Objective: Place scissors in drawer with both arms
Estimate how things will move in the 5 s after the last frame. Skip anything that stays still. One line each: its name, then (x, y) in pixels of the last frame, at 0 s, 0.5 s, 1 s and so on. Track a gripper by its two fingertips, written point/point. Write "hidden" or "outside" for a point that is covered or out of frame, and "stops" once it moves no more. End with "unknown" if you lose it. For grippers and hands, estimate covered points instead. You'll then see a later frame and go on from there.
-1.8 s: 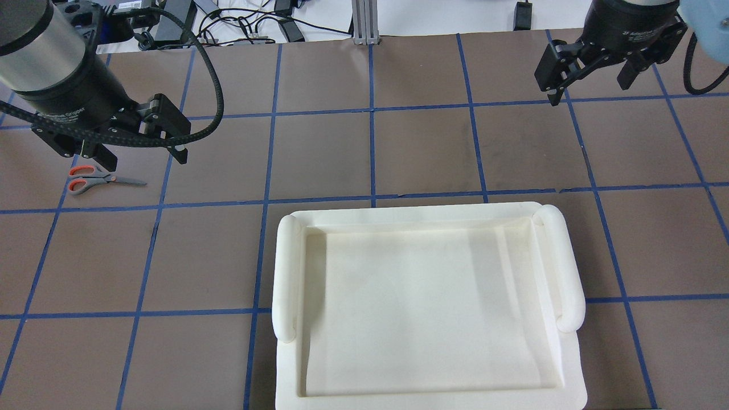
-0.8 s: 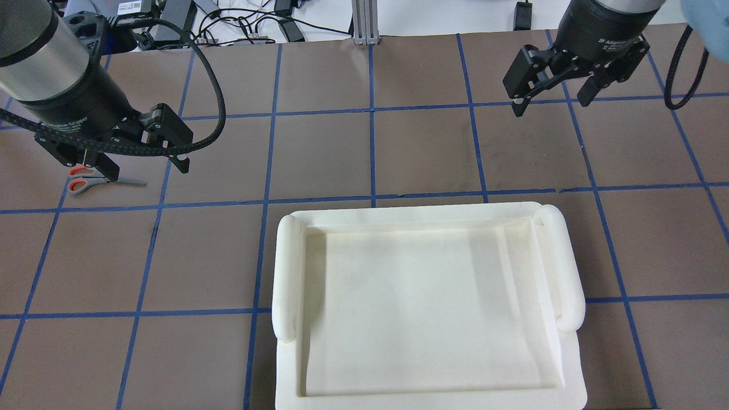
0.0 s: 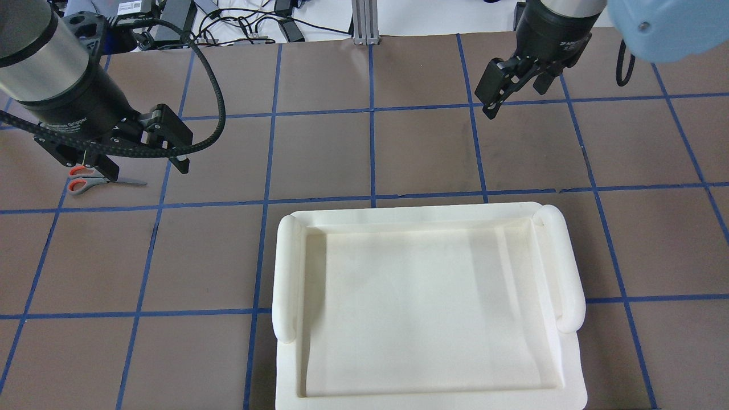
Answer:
robot's right gripper: (489, 114)/(536, 92) (444, 137)/(473, 104) (438, 146)/(467, 115) (422, 162)/(451, 132) (406, 181)/(420, 143) (411, 193)/(413, 154) (415, 203)/(407, 165) (412, 213)/(403, 176) (405, 216)/(398, 180) (405, 224)/(400, 188) (405, 226)/(400, 191)

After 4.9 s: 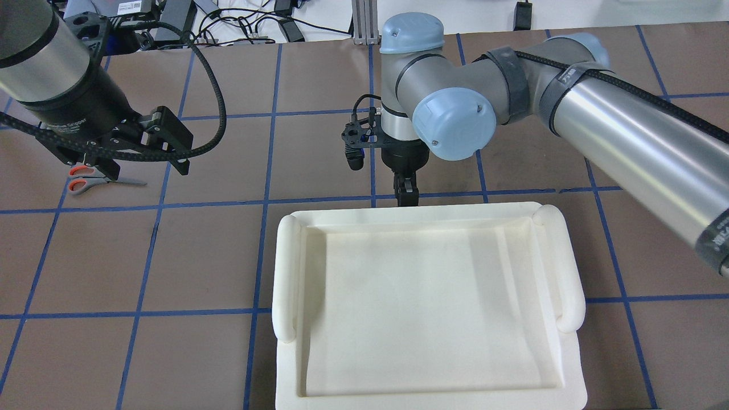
wooden drawer with white handle: hidden hidden hidden hidden hidden (406, 249) (406, 245) (404, 239) (404, 232) (406, 226) (406, 220)
robot's left gripper: (121, 174)/(185, 170) (122, 175)/(186, 170) (123, 175)/(187, 170) (123, 175)/(187, 170) (125, 175)/(188, 170) (126, 175)/(189, 170) (127, 175)/(190, 170) (127, 175)/(190, 170) (121, 167)/(181, 167) (112, 142)/(158, 154) (106, 147)/(128, 172)
robot's right gripper: (405, 226)/(400, 191) (405, 227)/(401, 192) (404, 225)/(400, 191) (405, 220)/(401, 186) (403, 210)/(399, 176) (404, 204)/(399, 170) (404, 200)/(399, 166) (402, 194)/(397, 161) (400, 189)/(396, 156) (406, 181)/(401, 148) (407, 176)/(402, 143)

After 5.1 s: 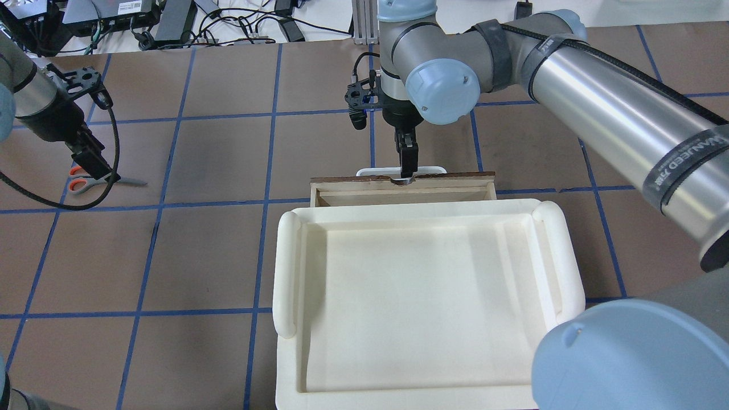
scissors with orange and grey handles: (101, 180) (101, 180) (101, 180) (101, 180) (101, 180) (100, 181) (98, 180) (90, 172) (98, 150) (119, 125) (199, 117)
wooden drawer with white handle: (406, 219) (404, 215) (403, 211) (404, 207) (404, 204) (404, 200) (404, 197) (404, 195) (404, 193) (404, 190) (404, 186)
robot's left gripper: (100, 151)/(115, 179) (91, 155)/(86, 189) (101, 154)/(90, 188) (109, 161)/(92, 193) (104, 165)/(89, 195) (104, 169)/(93, 194) (101, 173)/(95, 188) (94, 167)/(89, 180) (88, 147)/(83, 161) (122, 116)/(120, 132) (203, 106)/(203, 123)
robot's right gripper: (407, 176)/(401, 143) (405, 173)/(400, 140) (405, 168)/(399, 134) (406, 164)/(401, 130) (408, 163)/(403, 129) (408, 161)/(402, 127) (408, 155)/(401, 121) (408, 153)/(401, 120) (407, 152)/(399, 119) (407, 149)/(399, 115) (409, 145)/(401, 111)

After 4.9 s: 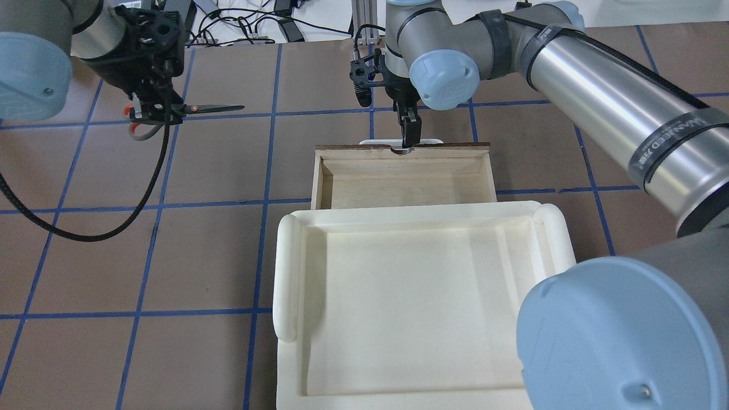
scissors with orange and grey handles: (175, 115) (240, 124) (269, 135) (278, 138) (304, 143) (352, 151) (385, 166) (398, 186) (401, 194) (402, 197) (401, 201)
robot's left gripper: (178, 105)/(177, 122) (250, 114)/(250, 131) (272, 124)/(273, 142) (276, 127)/(277, 144) (302, 134)/(304, 151) (354, 141)/(357, 157) (380, 158)/(383, 174) (396, 180)/(398, 195) (400, 187)/(401, 203) (399, 181)/(402, 209) (400, 169)/(404, 212)
robot's right gripper: (408, 146)/(400, 112) (410, 141)/(402, 106) (412, 135)/(404, 100) (429, 113)/(422, 76) (484, 89)/(481, 46) (511, 96)/(526, 49) (513, 119)/(549, 78) (518, 114)/(563, 77) (550, 92)/(603, 65) (555, 87)/(613, 65) (552, 85)/(616, 73)

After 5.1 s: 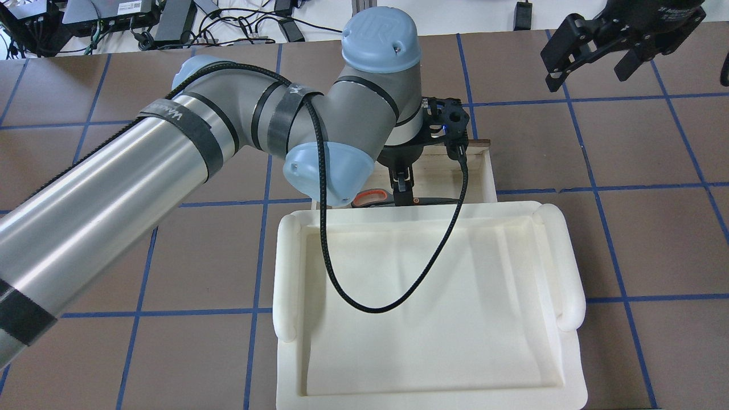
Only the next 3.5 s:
robot's left gripper: (401, 162)/(406, 207) (382, 118)/(397, 164) (297, 85)/(337, 115) (208, 82)/(263, 97) (176, 111)/(235, 113) (175, 117)/(234, 118) (171, 114)/(232, 115) (169, 112)/(229, 110)
robot's right gripper: (552, 85)/(617, 75) (566, 88)/(636, 80) (562, 88)/(632, 84) (559, 89)/(629, 88) (542, 96)/(610, 92) (538, 95)/(605, 90) (537, 99)/(603, 94) (535, 105)/(601, 100)

